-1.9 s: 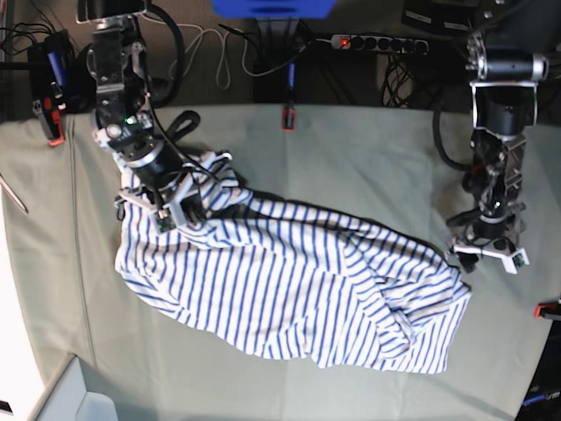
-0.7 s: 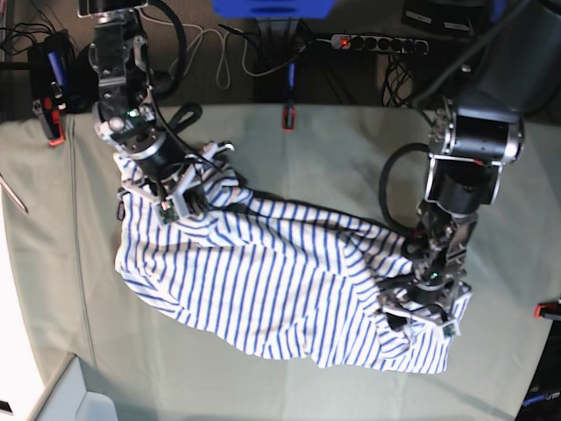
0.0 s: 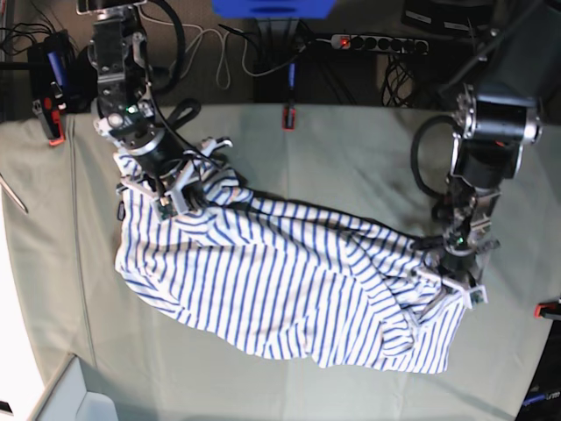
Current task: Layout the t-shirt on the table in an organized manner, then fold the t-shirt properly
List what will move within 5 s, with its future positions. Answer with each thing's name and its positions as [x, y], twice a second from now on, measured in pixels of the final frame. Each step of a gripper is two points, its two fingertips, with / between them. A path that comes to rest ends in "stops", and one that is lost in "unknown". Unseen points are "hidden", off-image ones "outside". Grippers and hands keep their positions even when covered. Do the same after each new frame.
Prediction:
blue and white striped t-shirt: [288, 276] [288, 276] [288, 276] [290, 270] [295, 264] stops
robot's left gripper: [450, 286]/[450, 286] [472, 265]/[441, 276] [450, 272]/[438, 276] [456, 267]/[455, 267] [494, 241]/[492, 242] [508, 255]/[487, 270] [468, 270]/[447, 285] [457, 278]/[449, 283] [447, 305]/[446, 305] [472, 285]/[471, 286] [550, 258]/[549, 258]
robot's right gripper: [205, 203]/[203, 204] [206, 203]/[203, 203] [206, 202]/[204, 203] [207, 204]/[205, 204] [214, 201]/[212, 202] [213, 202]/[211, 203] [213, 201]/[211, 202] [212, 202]/[210, 203] [211, 203]/[209, 204] [200, 205]/[198, 206] [156, 220]/[154, 220]

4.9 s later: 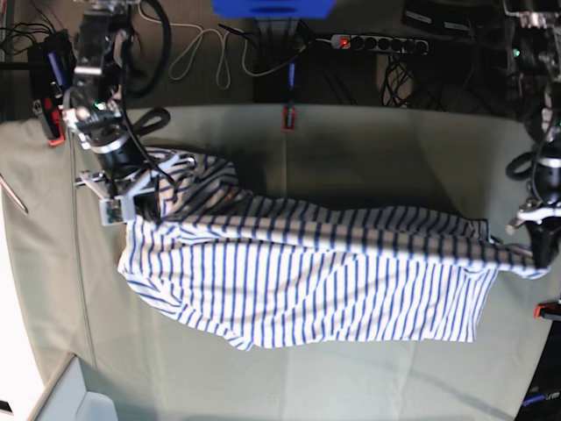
blue and white striped t-shirt: [297, 264] [300, 260] [305, 254] [305, 255] [305, 256] [309, 265] [318, 285] [306, 333] [285, 380] [252, 405] [291, 365]
robot's left gripper: [544, 260]/[543, 261] [543, 233]/[543, 233] outside outside outside outside outside outside outside outside [509, 386]/[508, 387]
robot's right gripper: [158, 215]/[156, 216] [237, 170]/[235, 171] [253, 151]/[237, 160] [265, 173]/[234, 189] [255, 195]/[227, 206] [193, 267]/[190, 268] [162, 320]/[158, 321] outside outside outside [136, 356]/[133, 357]

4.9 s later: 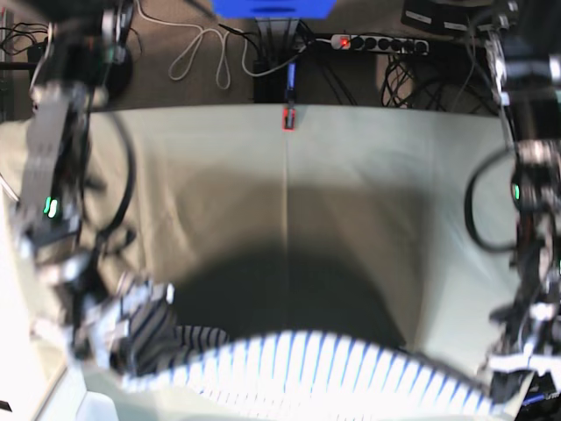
blue and white striped t-shirt: [289, 373] [304, 313] [312, 274] [315, 260] [317, 247] [317, 247] [317, 247] [318, 247] [317, 243] [312, 237] [312, 249]
robot's left gripper: [501, 407]/[500, 408] [534, 253]/[534, 254] [554, 193]/[554, 194] [545, 175]/[545, 176] outside outside outside outside outside [553, 154]/[553, 154] outside
robot's right gripper: [130, 384]/[126, 384] [157, 227]/[153, 229] [195, 138]/[192, 140] [225, 106]/[209, 115] [187, 142]/[165, 149] [215, 127]/[183, 136] [226, 107]/[193, 116] [228, 111]/[205, 117] [164, 118]/[163, 118] [157, 100]/[155, 100] [151, 110]/[149, 111]

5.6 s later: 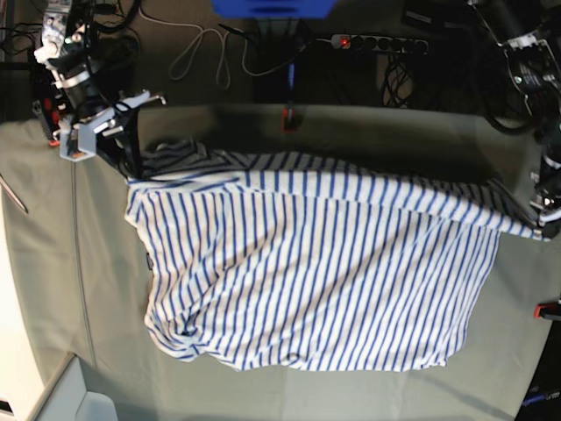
blue and white striped t-shirt: [312, 261] [308, 276] [303, 291] [291, 346] [281, 393] [282, 360] [284, 328] [290, 278] [297, 243] [298, 239] [298, 239]
robot's left gripper: [549, 231]/[549, 232] [541, 252]/[541, 253] [544, 327]/[544, 328] outside outside outside [516, 344]/[516, 345] outside outside [547, 177]/[547, 177] [473, 107]/[462, 138]
robot's right gripper: [140, 172]/[138, 172] [137, 193]/[135, 193] [105, 275]/[103, 276] outside outside outside [67, 295]/[66, 295] [59, 172]/[57, 172] [78, 130]/[77, 130] [81, 160]/[80, 160] [94, 172]/[92, 172]

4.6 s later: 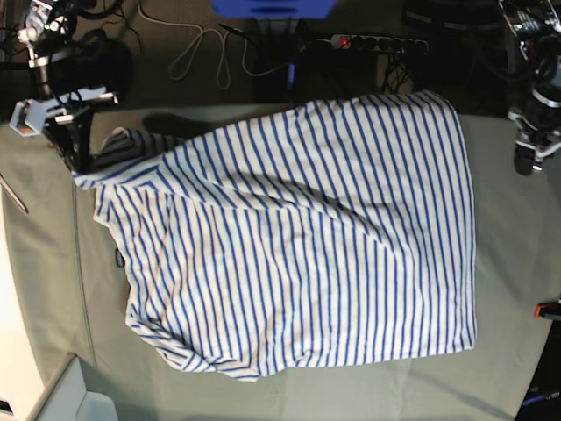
blue and white striped t-shirt: [298, 239] [298, 239] [298, 239] [299, 237] [300, 239] [303, 246] stops
robot's left gripper: [528, 166]/[527, 171] [461, 95]/[446, 124] [458, 96]/[439, 123] [446, 111]/[444, 115] [452, 132]/[451, 133] [523, 174]/[522, 175] [516, 169]/[516, 171] [509, 171]/[500, 195] [540, 130]/[537, 149] [513, 154]/[508, 173] [505, 153]/[500, 171]
robot's right gripper: [82, 167]/[80, 167] [103, 166]/[102, 166] [105, 168]/[104, 168] [105, 170]/[103, 170] [116, 178]/[115, 178] [132, 203]/[131, 203] [157, 209]/[156, 209] [155, 210]/[154, 210] [156, 210]/[154, 210] [157, 204]/[155, 205] [149, 204]/[147, 204]

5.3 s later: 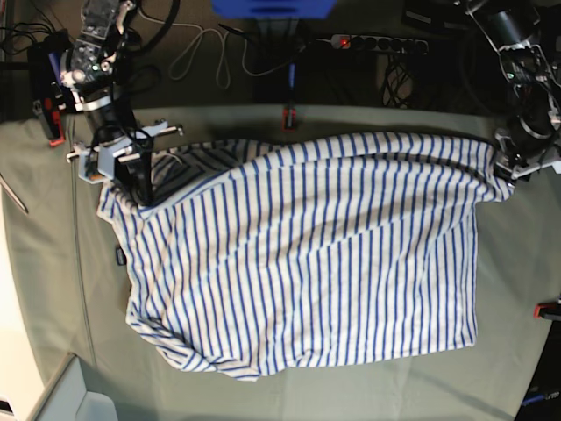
blue and white striped t-shirt: [305, 249] [310, 250] [315, 251] [313, 251] [309, 255] [305, 264] [301, 272] stops
robot's left gripper: [506, 158]/[501, 176] [508, 156]/[507, 158] [557, 144]/[557, 146] [558, 148]/[558, 150] [536, 217]/[536, 219] [508, 263]/[507, 265] [502, 285]/[501, 287] [492, 284]/[489, 291] [516, 271]/[499, 294] [480, 208]/[465, 229] [483, 200]/[468, 221]
robot's right gripper: [149, 203]/[147, 203] [139, 201]/[137, 201] [121, 195]/[119, 195] [119, 183]/[117, 183] [117, 203]/[115, 203] [105, 249]/[103, 249] [112, 261]/[111, 262] [121, 265]/[119, 265] [99, 264]/[74, 266] [111, 212]/[86, 215] [112, 199]/[87, 201]

